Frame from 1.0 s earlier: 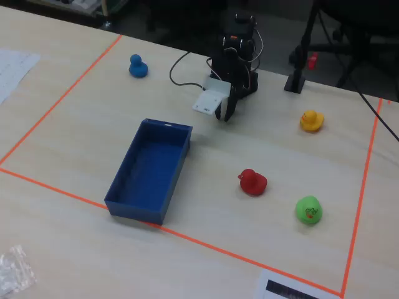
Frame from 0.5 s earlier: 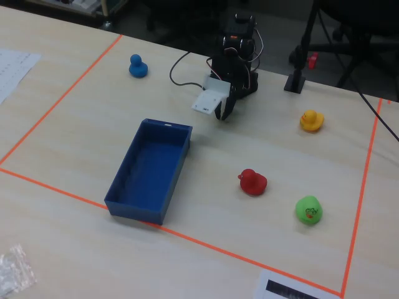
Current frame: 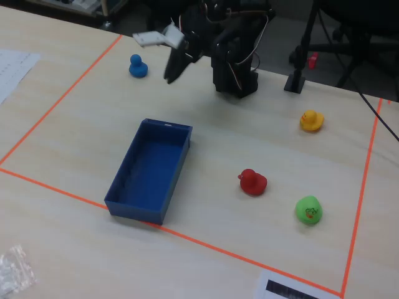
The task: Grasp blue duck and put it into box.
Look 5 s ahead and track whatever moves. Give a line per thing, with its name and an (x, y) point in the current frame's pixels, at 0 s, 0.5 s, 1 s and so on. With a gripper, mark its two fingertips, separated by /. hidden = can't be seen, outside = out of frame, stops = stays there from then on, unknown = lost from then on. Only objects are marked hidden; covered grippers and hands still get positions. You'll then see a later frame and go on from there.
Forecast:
blue rubber duck: (138, 67) (138, 67) (138, 67) (138, 67) (138, 67) (138, 67) (138, 67) (138, 67) (137, 67) (137, 67) (142, 85)
gripper: (166, 84)/(168, 86) (95, 6)/(83, 13) (94, 3)/(77, 9) (106, 28)/(92, 37) (119, 36)/(106, 46) (125, 34)/(112, 45) (131, 42)/(119, 54) (137, 53)/(126, 66) (141, 62)/(131, 77) (138, 66)/(131, 78) (136, 66)/(134, 70)

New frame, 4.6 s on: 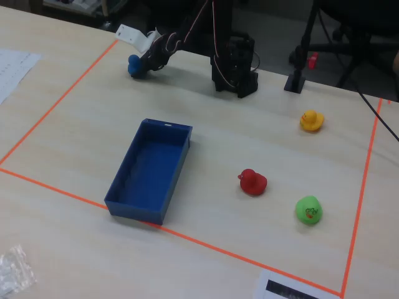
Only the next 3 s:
blue rubber duck: (137, 67) (143, 89) (149, 110) (153, 134) (161, 169) stops
gripper: (138, 67)/(133, 76) (132, 67)/(130, 69) (130, 102)/(130, 103) (150, 143)/(152, 145) (170, 128)/(176, 133) (218, 122)/(218, 122) (219, 120)/(221, 121)

